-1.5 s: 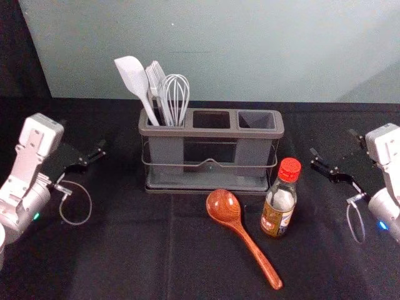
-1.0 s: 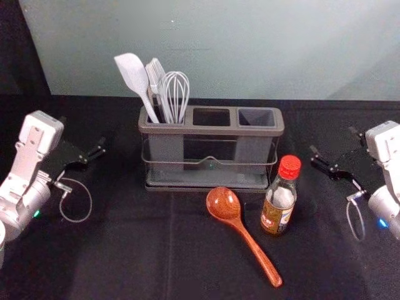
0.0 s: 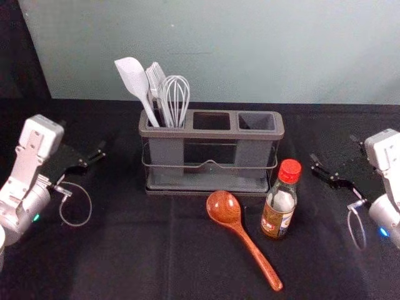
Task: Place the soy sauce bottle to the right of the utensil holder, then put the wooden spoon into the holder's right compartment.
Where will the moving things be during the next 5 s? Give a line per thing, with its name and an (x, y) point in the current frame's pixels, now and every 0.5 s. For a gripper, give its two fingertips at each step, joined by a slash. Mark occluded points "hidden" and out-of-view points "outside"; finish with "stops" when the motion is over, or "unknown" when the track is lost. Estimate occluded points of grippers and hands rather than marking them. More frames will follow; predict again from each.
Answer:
soy sauce bottle with red cap: (280, 199) (280, 199) (280, 199) (280, 199) (280, 199) (280, 199) (280, 199) (280, 199) (288, 197) (313, 187) (322, 173)
robot's right gripper: (313, 158)/(349, 139) (324, 178)/(362, 157) (334, 205)/(372, 179) (318, 221)/(351, 191) (293, 207)/(322, 177) (271, 187)/(299, 159) (266, 180)/(286, 160) (271, 176)/(282, 165) (279, 172)/(291, 160) (309, 160)/(321, 150) (317, 148)/(329, 139)

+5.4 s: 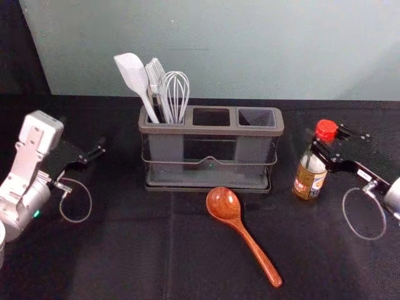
soy sauce bottle with red cap: (314, 161) (304, 153) (298, 156) (298, 153) (296, 151) stops
robot's right gripper: (308, 137)/(319, 129) (297, 129)/(308, 121) (291, 127)/(303, 120) (291, 125)/(303, 118) (290, 123)/(302, 116) (287, 123)/(299, 116) (286, 124)/(313, 109) (296, 131)/(328, 112) (299, 181)/(331, 159) (282, 221)/(311, 193) (264, 244)/(289, 211)

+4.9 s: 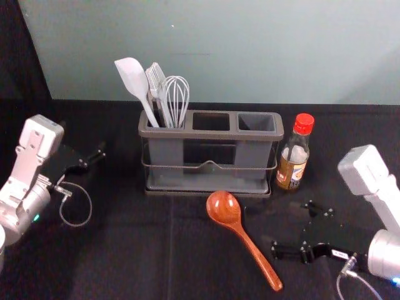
wooden spoon: (241, 232) (241, 232) (241, 232) (241, 232) (241, 232) (241, 232) (241, 232) (241, 232) (241, 232) (240, 230) (241, 222)
robot's right gripper: (266, 241)/(292, 208) (250, 262)/(273, 225) (235, 258)/(260, 224) (232, 249)/(258, 219) (232, 246)/(259, 217) (232, 244)/(260, 216) (230, 244)/(258, 217) (232, 242)/(252, 223) (240, 238)/(246, 232) (242, 238)/(246, 234) (239, 232)/(244, 228)

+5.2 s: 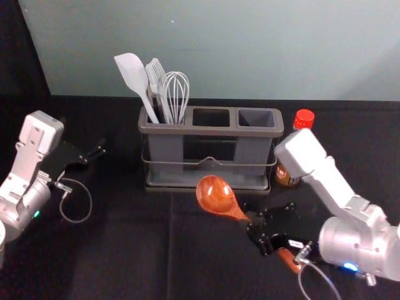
wooden spoon: (242, 217) (261, 187) (258, 151) (255, 105) (251, 75) (247, 67) (242, 64) (237, 61) (235, 59) stops
robot's right gripper: (244, 228)/(248, 224) (262, 198)/(267, 193) (259, 160)/(264, 157) (254, 111)/(259, 108) (253, 82)/(258, 80) (246, 69)/(251, 68) (240, 66)/(245, 65) (236, 72)/(241, 70) (236, 66)/(241, 64) (234, 59)/(239, 58) (234, 65)/(239, 63)

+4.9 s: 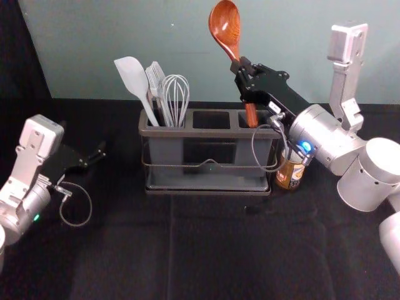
wooden spoon: (234, 57) (237, 65) (241, 70) (246, 93) (248, 118) stops
robot's right gripper: (234, 64)/(239, 63) (236, 72)/(241, 70) (243, 78)/(248, 76) (239, 80)/(252, 76) (234, 83)/(263, 73) (257, 106)/(292, 93) (305, 120)/(342, 108) (341, 124)/(381, 115) (337, 131)/(377, 121) (315, 131)/(353, 118) (311, 130)/(349, 116)

